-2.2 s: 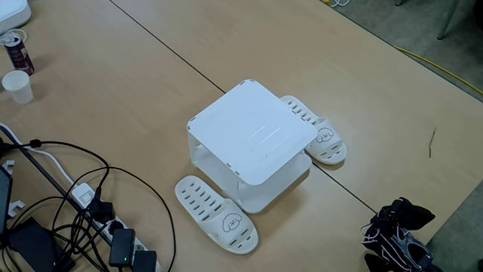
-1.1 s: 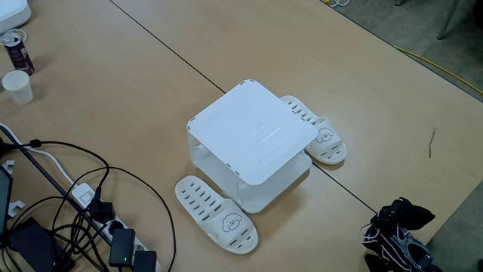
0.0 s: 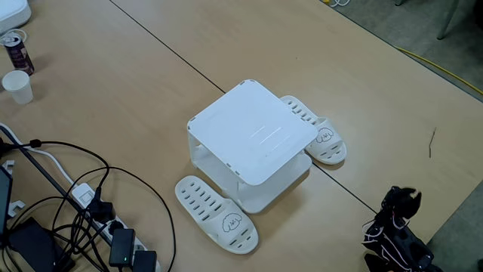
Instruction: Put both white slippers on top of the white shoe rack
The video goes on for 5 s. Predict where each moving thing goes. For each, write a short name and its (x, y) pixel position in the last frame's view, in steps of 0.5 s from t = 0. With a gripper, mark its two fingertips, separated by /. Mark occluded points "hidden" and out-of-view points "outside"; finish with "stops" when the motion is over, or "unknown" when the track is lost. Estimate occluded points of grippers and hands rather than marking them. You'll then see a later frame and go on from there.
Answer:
gripper: (417, 186)/(416, 186) (389, 146)/(388, 146) (336, 119)/(336, 120) (288, 194)/(288, 195) (285, 229)/(286, 230) (272, 238)/(273, 240) (255, 238)/(258, 243) (240, 230)/(242, 237) (235, 222)/(238, 230) (231, 220)/(233, 226) (228, 235)/(228, 236)

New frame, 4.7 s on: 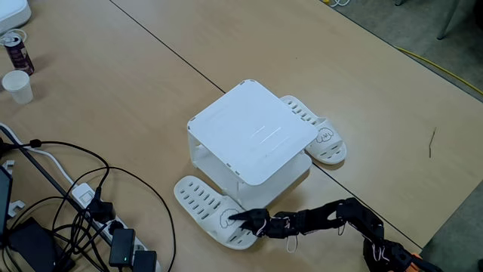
white slipper: (216, 212) (213, 221) (210, 229) (215, 202) (221, 167) (227, 154) (232, 147) (236, 142) (237, 138) stops
gripper: (231, 220)/(231, 221) (227, 250)/(227, 251) (230, 239)/(230, 240) (235, 205)/(235, 206) (239, 172)/(239, 173) (249, 146)/(248, 147) (247, 144)/(247, 145) (244, 148)/(244, 149) (248, 142)/(248, 147) (258, 144)/(258, 149) (267, 137)/(267, 141)

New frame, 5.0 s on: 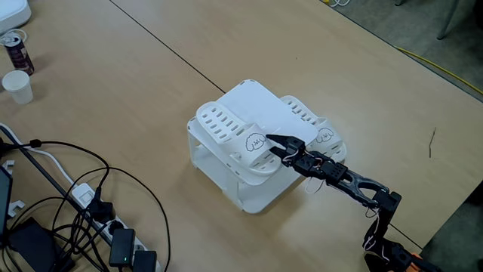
white slipper: (313, 130) (313, 130) (313, 130) (313, 130) (313, 130) (313, 130) (313, 130) (313, 130) (313, 130) (317, 124) (338, 105)
gripper: (267, 137)/(267, 141) (269, 144)/(269, 148) (291, 133)/(289, 137) (361, 122)/(359, 126) (352, 140)/(349, 148) (341, 147)/(338, 155) (335, 141)/(333, 148) (328, 138)/(326, 145) (326, 131)/(323, 138) (330, 130)/(330, 130) (357, 107)/(357, 108)

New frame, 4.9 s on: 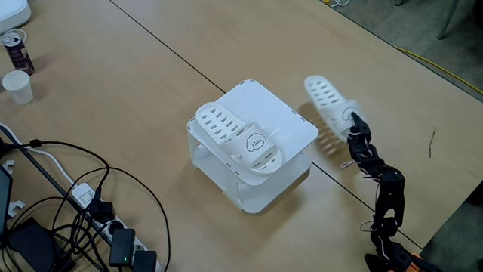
white slipper: (337, 110) (345, 85) (310, 85) (291, 91) (276, 98) (270, 106) (269, 110) (269, 113) (270, 116) (271, 118) (272, 121)
gripper: (354, 112)/(353, 113) (362, 90)/(362, 90) (333, 86)/(332, 87) (304, 98)/(304, 98) (298, 101)/(297, 102) (296, 107)/(295, 108) (295, 109)/(295, 110) (295, 109)/(293, 113) (300, 114)/(298, 119) (292, 120)/(290, 126) (290, 122)/(288, 128)

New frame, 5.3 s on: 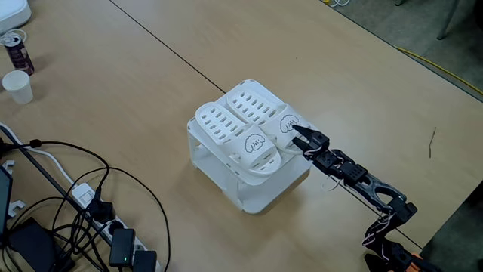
gripper: (292, 127)/(291, 132) (299, 130)/(297, 136) (326, 127)/(326, 128) (323, 144)/(323, 144) (315, 153)/(315, 154) (311, 152)/(311, 152) (308, 149)/(308, 150) (307, 148)/(307, 148) (309, 150)/(309, 150) (308, 147)/(308, 147) (305, 144)/(305, 145)

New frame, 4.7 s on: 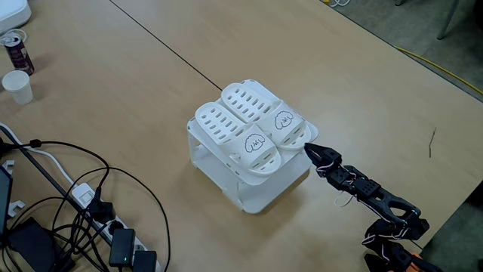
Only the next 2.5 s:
gripper: (305, 144)/(305, 144) (309, 144)/(309, 145) (325, 160)/(325, 160) (377, 164)/(376, 164) (424, 202)/(423, 202) (430, 210)/(430, 209)

